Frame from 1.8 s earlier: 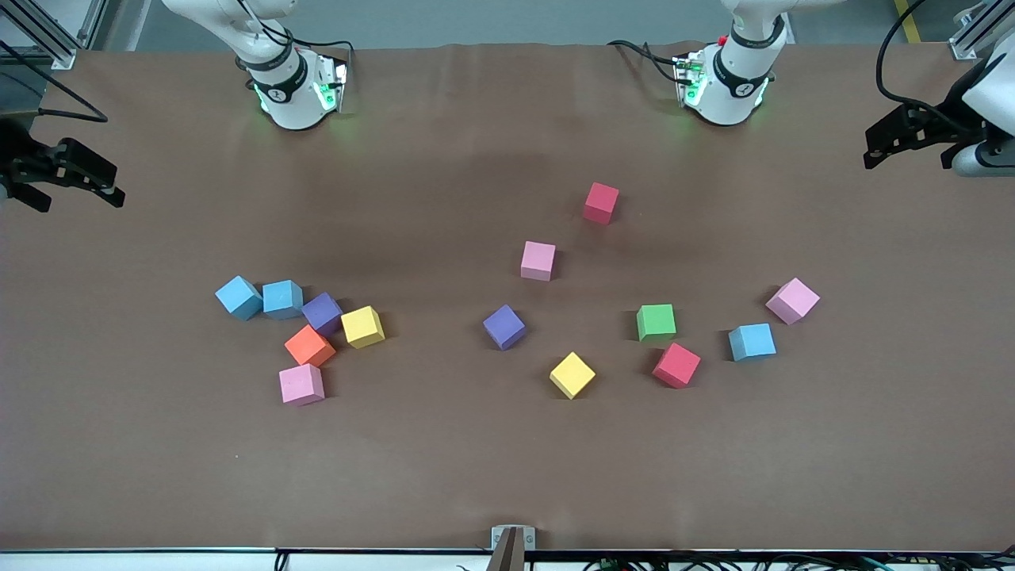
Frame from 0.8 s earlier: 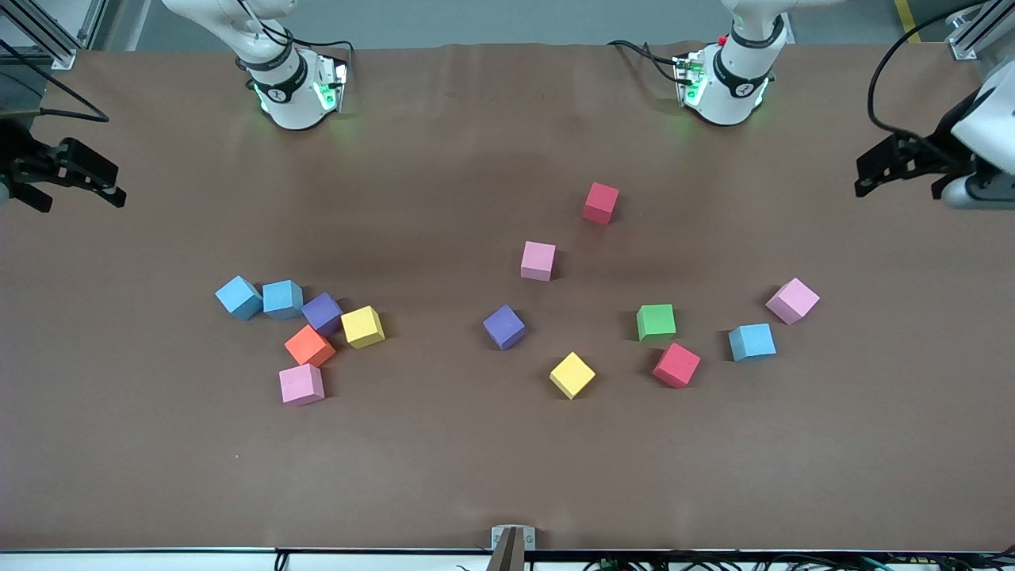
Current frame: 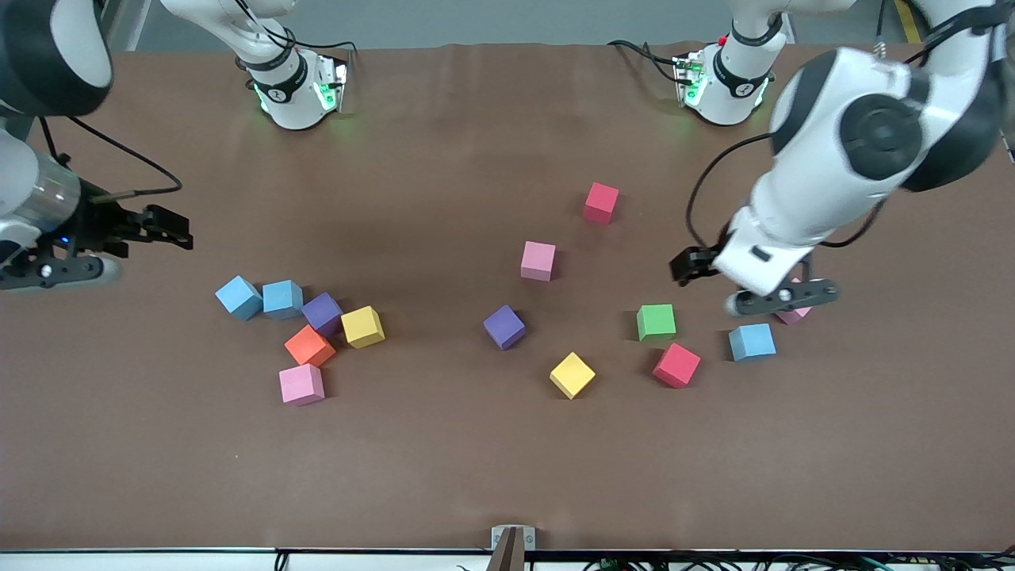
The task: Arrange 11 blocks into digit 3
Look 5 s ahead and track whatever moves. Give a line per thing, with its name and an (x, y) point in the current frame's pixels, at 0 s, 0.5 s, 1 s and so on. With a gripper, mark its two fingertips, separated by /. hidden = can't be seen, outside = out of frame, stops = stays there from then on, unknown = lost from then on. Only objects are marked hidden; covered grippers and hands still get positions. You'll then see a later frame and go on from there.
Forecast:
pink cube: (538, 260) (538, 260) (538, 260) (538, 260) (538, 260) (535, 264) (517, 237) (505, 210) (508, 198) stops
pink cube: (301, 384) (301, 384) (301, 384) (301, 384) (301, 384) (301, 384) (303, 384) (304, 384) (304, 387) (308, 382) (316, 342)
robot's left gripper: (686, 281)/(742, 272) (594, 283)/(641, 266) (553, 271)/(583, 239) (545, 270)/(557, 232) (541, 278)/(549, 240) (535, 274)/(540, 252) (508, 240)/(525, 225) (487, 203)/(510, 198) (495, 196)/(517, 196) (499, 191)/(521, 190) (500, 190)/(522, 190)
robot's right gripper: (126, 250)/(186, 242) (174, 290)/(228, 282) (211, 336)/(260, 328) (253, 364)/(298, 355) (268, 373)/(311, 365) (272, 376)/(314, 366) (277, 380)/(319, 368) (280, 380)/(320, 369) (290, 382)/(314, 375) (290, 382)/(313, 373) (292, 349)/(312, 330)

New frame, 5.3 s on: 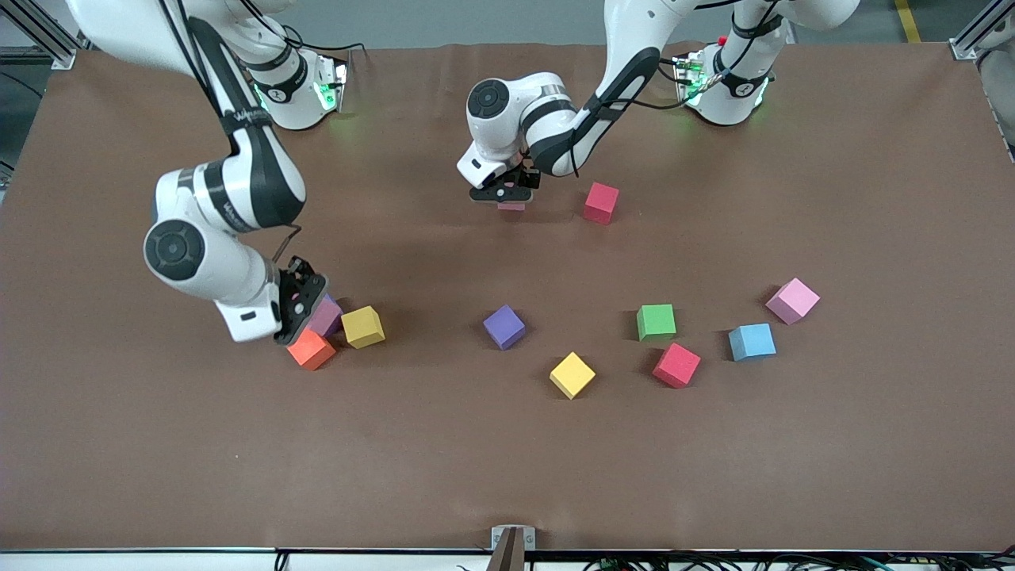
pink cube: (320, 316) (350, 267) (392, 241) (424, 218) (448, 201) (463, 191) (476, 190) (482, 190) stops
robot's left gripper: (498, 190)/(524, 190) (485, 192)/(523, 186) (499, 206)/(538, 189) (579, 257)/(611, 226) (617, 258)/(640, 222) (610, 243)/(626, 209) (602, 226)/(614, 192) (605, 221)/(617, 188) stops
robot's right gripper: (295, 319)/(309, 296) (331, 274)/(339, 252) (375, 250)/(379, 229) (410, 228)/(411, 208) (438, 204)/(440, 184) (450, 198)/(451, 179) (465, 199)/(467, 180) (471, 198)/(472, 179) (473, 197)/(474, 178) (475, 198)/(476, 179) (474, 206)/(477, 174)

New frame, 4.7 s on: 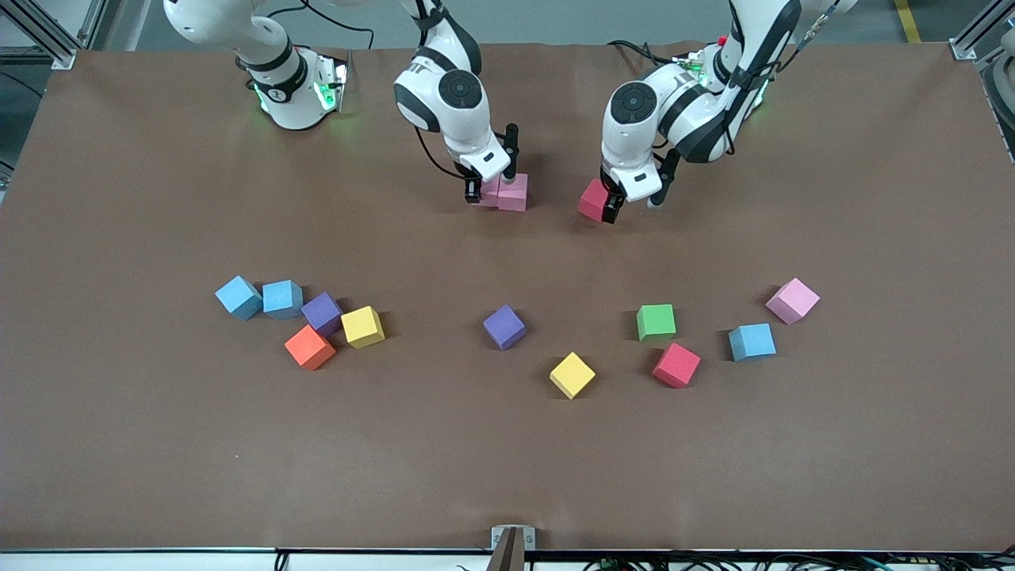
red cube: (596, 200) (595, 199) (591, 198) (568, 196) (555, 199) (546, 196) (542, 189) stops
robot's left gripper: (611, 217)/(624, 183) (603, 215)/(616, 183) (595, 211)/(603, 190) (572, 206)/(576, 185) (561, 210)/(559, 188) (553, 204)/(551, 181) (552, 199)/(549, 177) (551, 200)/(549, 178) (549, 203)/(546, 180) stops
robot's right gripper: (476, 198)/(477, 178) (476, 208)/(479, 174) (471, 196)/(474, 160) (410, 229)/(427, 189) (340, 287)/(370, 249) (330, 316)/(368, 291) (344, 333)/(383, 313) (339, 338)/(377, 319) (340, 337)/(378, 319) (348, 334)/(377, 320) (354, 330)/(380, 320)

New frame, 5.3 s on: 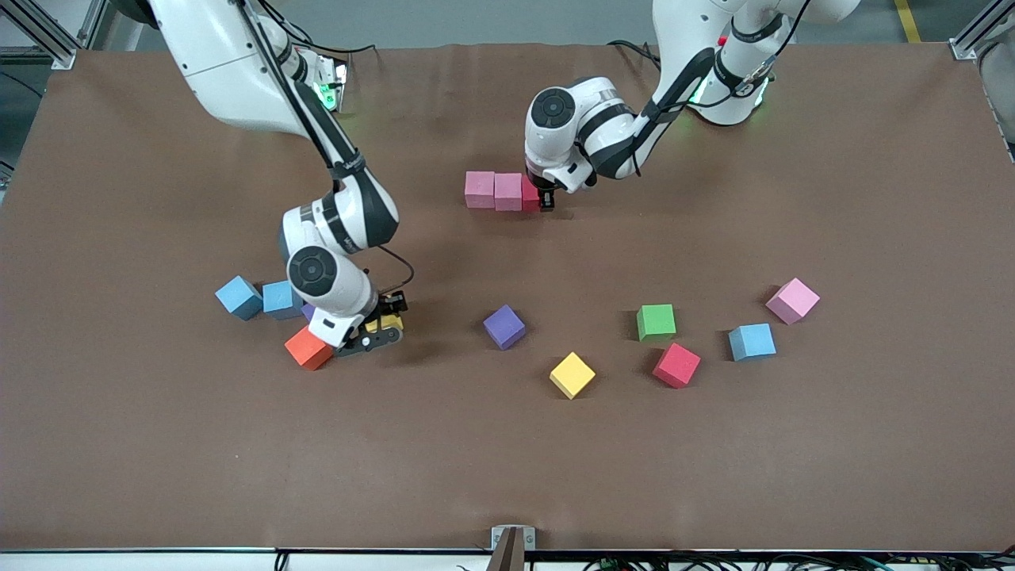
yellow cube: (382, 324) (410, 299) (440, 273) (458, 250) (471, 230) (474, 224) stops
robot's left gripper: (543, 203)/(541, 181) (541, 203)/(538, 173) (543, 208)/(541, 173) (551, 203)/(550, 167) (562, 220)/(559, 181) (598, 270)/(601, 227) (626, 329)/(635, 284) (638, 367)/(659, 325) (626, 382)/(652, 346) (619, 390)/(648, 355) (583, 375)/(618, 345)
robot's right gripper: (369, 321)/(396, 313) (396, 297)/(423, 292) (430, 272)/(456, 268) (442, 250)/(468, 249) (458, 232)/(483, 230) (461, 226)/(486, 225) (464, 220)/(489, 219) (464, 218)/(490, 218) (453, 222)/(493, 223) (384, 274)/(428, 270) (297, 323)/(339, 304)

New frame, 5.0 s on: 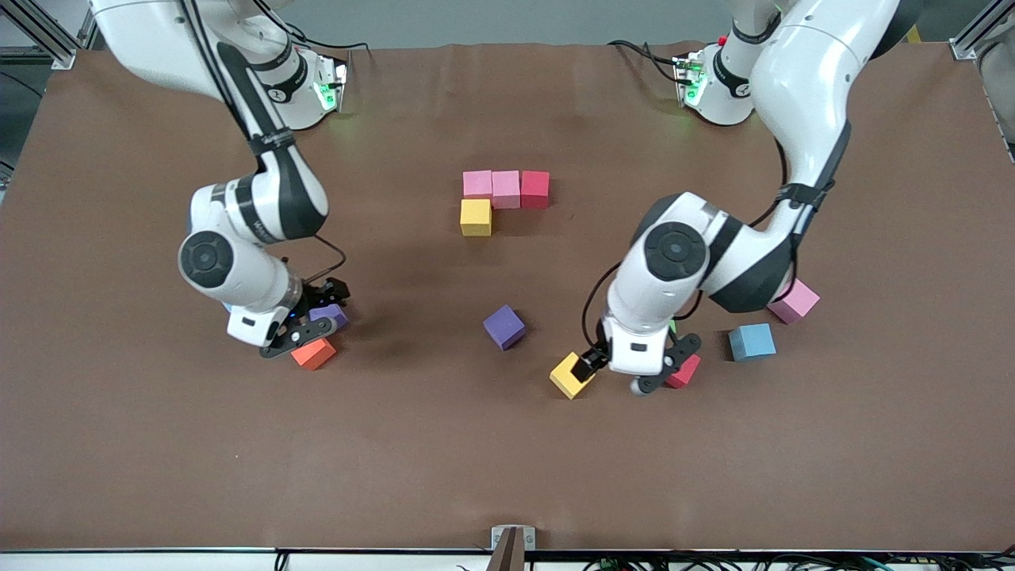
orange cube: (309, 347) (309, 347) (311, 349) (312, 350) (320, 351) (369, 335) (443, 297) (476, 267) (477, 253) stops
robot's left gripper: (585, 375)/(620, 344) (547, 377)/(582, 350) (547, 382)/(582, 357) (556, 386)/(591, 363) (557, 387)/(592, 363) (553, 385)/(588, 361) stops
robot's right gripper: (300, 322)/(341, 303) (279, 354)/(316, 329) (286, 360)/(322, 336) (293, 363)/(327, 339) (306, 358)/(329, 341) (355, 340)/(380, 325) (427, 294)/(454, 286) (459, 265)/(486, 263) (460, 254)/(486, 252) (463, 249)/(488, 247) (456, 251)/(496, 249)

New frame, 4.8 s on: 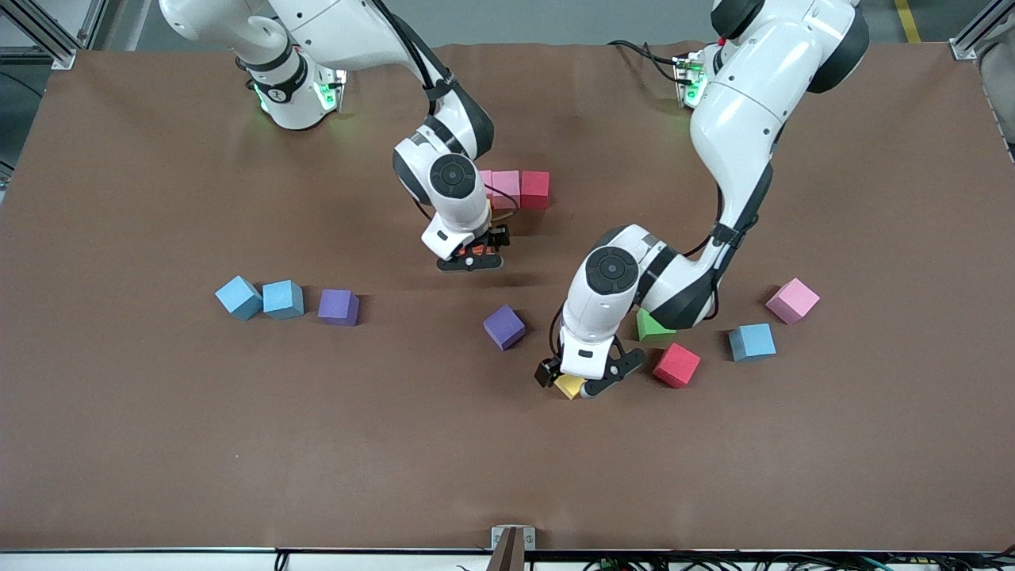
purple cube: (504, 327) (504, 327) (504, 327) (504, 327) (505, 326) (508, 321) (508, 321) (498, 325) (480, 317) (475, 291) (475, 279)
robot's right gripper: (459, 250)/(495, 248) (447, 265)/(491, 263) (451, 298)/(493, 284) (467, 316)/(508, 301) (486, 327)/(525, 310) (490, 327)/(527, 307) (491, 328)/(524, 310) (486, 331)/(510, 319) (464, 318)/(490, 311) (459, 293)/(484, 287) (462, 282)/(488, 278)

